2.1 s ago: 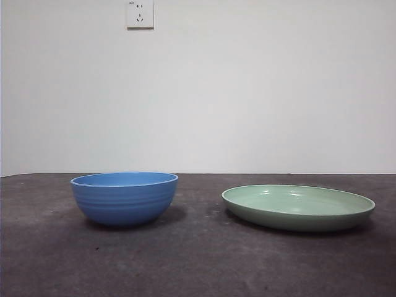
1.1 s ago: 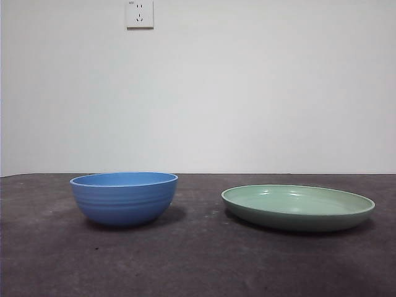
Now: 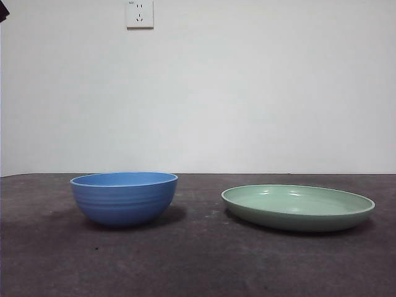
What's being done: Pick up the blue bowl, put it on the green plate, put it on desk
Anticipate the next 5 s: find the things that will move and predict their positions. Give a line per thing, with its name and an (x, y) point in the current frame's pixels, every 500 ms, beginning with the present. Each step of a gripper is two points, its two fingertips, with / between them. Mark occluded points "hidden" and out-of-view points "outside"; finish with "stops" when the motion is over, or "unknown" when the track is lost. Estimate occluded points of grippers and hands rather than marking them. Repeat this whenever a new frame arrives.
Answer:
blue bowl: (124, 199) (124, 199) (124, 199) (124, 199) (124, 199) (124, 199) (124, 199) (125, 198) (126, 186) (152, 137) (207, 96)
left gripper: (2, 20)/(8, 15) (3, 20)/(9, 14) outside outside (37, 93)/(84, 63) (56, 149)/(105, 135) (66, 189)/(108, 179) (77, 196)/(99, 191) (86, 181)/(93, 179) (111, 135)/(116, 133) (165, 99)/(170, 96)

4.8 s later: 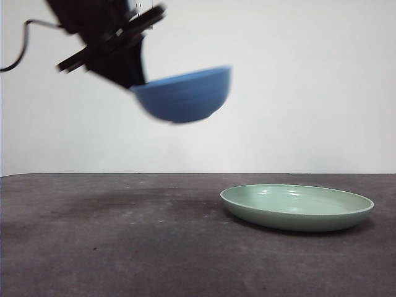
blue bowl: (183, 95) (236, 98) (281, 143) (288, 177) (286, 187) (286, 190) stops
left gripper: (140, 97)/(145, 94) (195, 102)/(200, 99) (238, 144)/(242, 142) (245, 174)/(250, 172) (242, 182)/(247, 181) (240, 183)/(251, 181) (233, 167)/(253, 162) (222, 138)/(249, 133) outside outside (78, 17)/(86, 0)

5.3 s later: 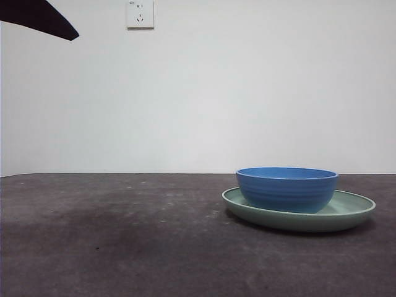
blue bowl: (286, 192) (286, 192) (286, 192) (286, 192) (287, 192) (285, 184) (257, 143) (198, 148) (175, 188) (174, 193) (174, 194)
green plate: (298, 208) (298, 208) (298, 208) (298, 208) (298, 208) (296, 201) (267, 159) (206, 166) (183, 207) (183, 210) (183, 210)
right gripper: outside outside (371, 116)/(395, 129) (361, 152)/(386, 164) (349, 201)/(371, 209) (351, 195)/(357, 198) (323, 152)/(329, 154) (267, 159)/(272, 162) (245, 197)/(253, 201) (245, 178)/(262, 187) (267, 105)/(286, 116)

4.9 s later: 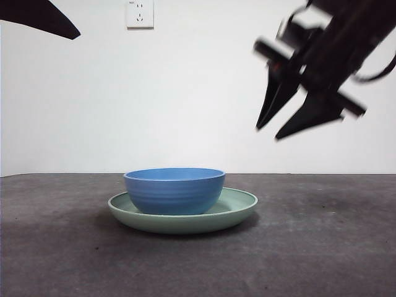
left gripper: (77, 37)/(87, 0) (77, 37)/(87, 0) (77, 37)/(87, 0) (78, 33)/(87, 2) (82, 21)/(88, 8) (83, 18)/(87, 10) (82, 16)/(87, 9) outside outside outside outside
right gripper: (258, 129)/(277, 139) (291, 45)/(309, 61) (339, 0)/(352, 14) (343, 0)/(355, 6) outside outside outside outside outside outside outside

